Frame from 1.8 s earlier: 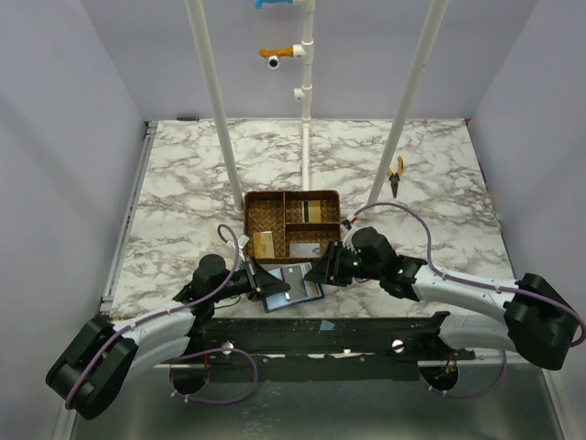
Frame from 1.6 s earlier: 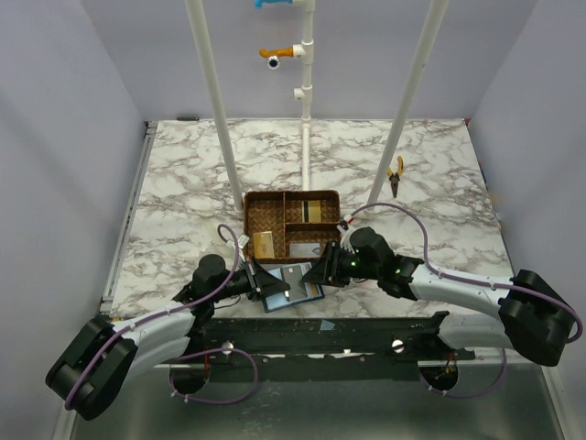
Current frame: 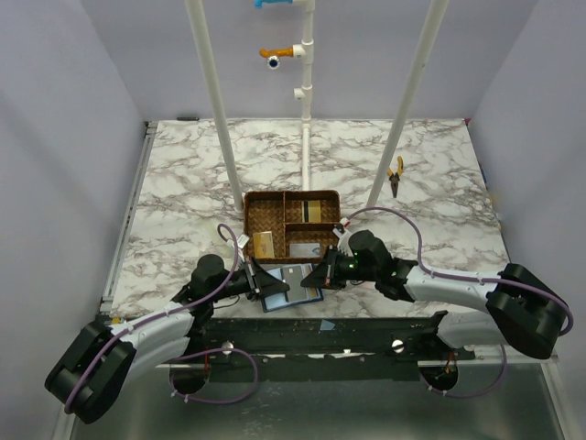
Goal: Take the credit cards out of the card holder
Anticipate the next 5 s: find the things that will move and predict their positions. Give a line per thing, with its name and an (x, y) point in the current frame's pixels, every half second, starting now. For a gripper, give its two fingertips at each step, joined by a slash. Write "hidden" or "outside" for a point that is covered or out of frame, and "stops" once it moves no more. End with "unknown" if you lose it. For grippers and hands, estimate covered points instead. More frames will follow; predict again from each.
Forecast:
black credit card: (294, 282) (294, 284) (290, 290) (284, 293) (280, 285) (274, 280) (278, 253) (285, 236) (289, 230) (291, 233) (295, 234)
robot's left gripper: (289, 285)/(289, 285) (288, 287)/(288, 287) (287, 291)/(287, 291) (280, 298)/(280, 298) (276, 287)/(276, 287) (270, 284)/(270, 284) (273, 257)/(273, 257) (281, 236)/(281, 236) (284, 231)/(284, 231) (285, 234)/(285, 234) (295, 233)/(295, 233)
robot's right gripper: (302, 284)/(302, 284) (304, 283)/(304, 283) (307, 285)/(307, 285) (313, 289)/(313, 289) (325, 279)/(325, 279) (352, 277)/(352, 277) (360, 261)/(360, 261) (369, 254)/(369, 254) (370, 246)/(370, 246) (367, 241)/(367, 241) (368, 237)/(368, 237)

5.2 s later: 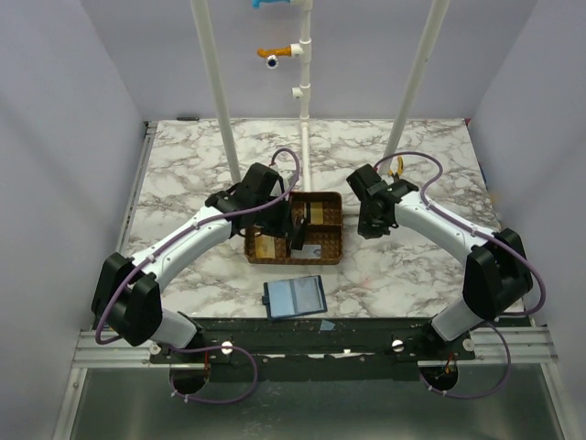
black credit card: (299, 234) (276, 218) (274, 221) (274, 224) (273, 228) (271, 235) (269, 242) stops
robot's left gripper: (295, 235)/(295, 235) (273, 221)/(273, 221) (269, 224)/(269, 224) (270, 229)/(270, 229) (273, 228)/(274, 228) (273, 228)/(276, 228) (268, 226)/(274, 225) (269, 264)/(277, 264) (275, 294)/(280, 294) stops
robot's right gripper: (368, 236)/(368, 236) (367, 237)/(367, 237) (366, 237)/(366, 237) (363, 236)/(363, 236) (361, 232)/(361, 232) (360, 229)/(360, 229) (360, 224)/(360, 224) (341, 246)/(358, 249) (323, 284)/(332, 285) (313, 289)/(313, 289) (313, 294)/(313, 294)

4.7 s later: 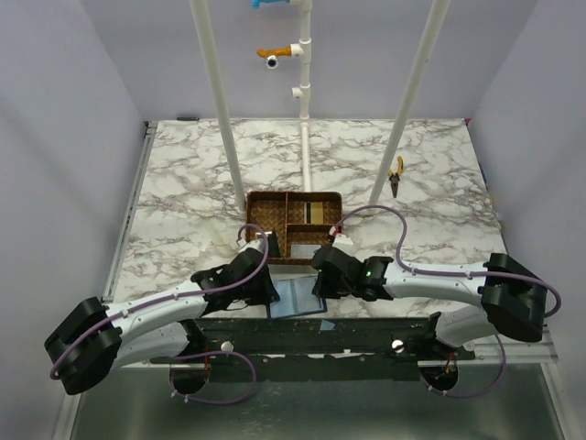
robot's left gripper: (277, 296)/(278, 296) (278, 296)/(279, 295) (279, 295)/(280, 295) (275, 295)/(276, 295) (272, 298)/(272, 298) (278, 296)/(278, 296) (278, 296)/(278, 296) (287, 293)/(288, 293) (299, 298)/(299, 298) stops
robot's right gripper: (313, 291)/(313, 291) (311, 294)/(311, 294) (302, 294)/(302, 294) (291, 292)/(291, 292) (307, 289)/(307, 289) (311, 295)/(311, 295) (303, 294)/(303, 294) (300, 295)/(300, 295) (300, 296)/(300, 296) (304, 293)/(304, 293) (315, 294)/(315, 294)

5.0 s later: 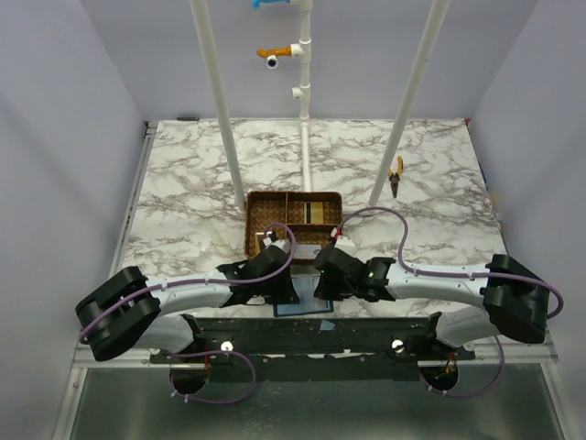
silver credit card: (314, 294) (312, 294) (311, 294) (311, 294) (311, 294) (310, 293) (309, 292) (308, 292) (306, 292) (305, 292) (300, 293)
robot's left gripper: (298, 299)/(298, 299) (295, 299)/(295, 299) (280, 294)/(280, 294) (277, 296)/(278, 296) (293, 296)/(296, 296) (298, 297)/(302, 296) (299, 298)/(303, 297) (298, 298)/(302, 298) (298, 298)/(302, 297) (298, 299)/(299, 299) (294, 299)/(294, 299)
robot's right gripper: (315, 294)/(315, 294) (311, 295)/(311, 295) (292, 291)/(292, 291) (285, 293)/(285, 293) (310, 293)/(316, 294) (319, 297)/(325, 297) (319, 296)/(320, 296) (319, 296)/(319, 296) (317, 296)/(317, 296) stops

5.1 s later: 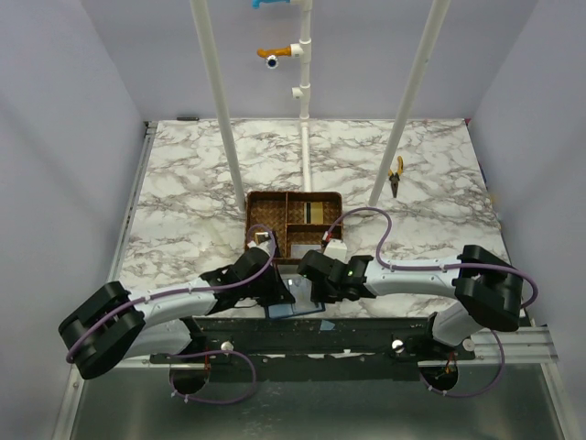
silver credit card: (299, 293) (295, 293) (287, 294) (279, 295) (281, 285) (290, 268) (299, 251) (306, 244) (313, 250) (317, 246) (319, 245)
robot's left gripper: (294, 299)/(294, 299) (290, 299)/(290, 299) (283, 299)/(283, 299) (273, 300)/(273, 300) (270, 295)/(270, 295) (273, 272)/(273, 272) (292, 250)/(292, 250) (301, 247)/(301, 247) (302, 245)/(306, 245) (298, 242)/(307, 242) (282, 267)/(289, 267)
robot's right gripper: (314, 297)/(314, 297) (314, 298)/(314, 298) (315, 298)/(315, 298) (315, 297)/(315, 297) (317, 295)/(318, 295) (314, 281)/(344, 285) (337, 252)/(367, 262) (339, 250)/(370, 260) (340, 250)/(370, 260) (338, 251)/(368, 261) (337, 259)/(351, 263)

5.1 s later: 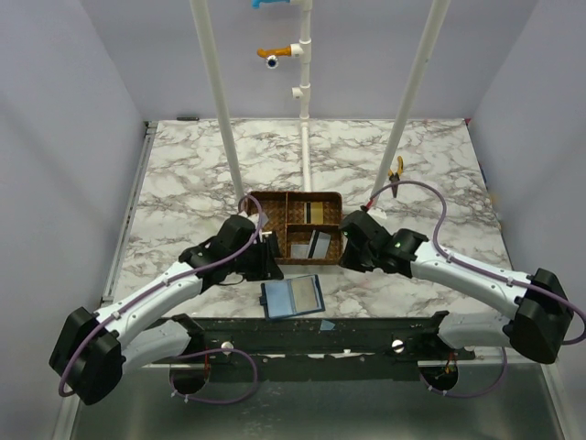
robot's left gripper: (279, 276)/(282, 275) (270, 296)/(270, 296) (277, 293)/(277, 293) (278, 292)/(278, 292) (278, 292)/(278, 292) (277, 292)/(277, 292) (286, 293)/(286, 293) (293, 295)/(293, 295) (289, 297)/(289, 297) (293, 295)/(293, 295) (295, 294)/(295, 294)
robot's right gripper: (341, 263)/(341, 263) (322, 284)/(322, 284) (317, 291)/(317, 291) (311, 294)/(311, 294) (307, 295)/(307, 295) (297, 297)/(297, 297) (293, 297)/(293, 297) (294, 297)/(294, 297) (301, 292)/(301, 292) (310, 293)/(315, 293) (312, 295)/(322, 295)

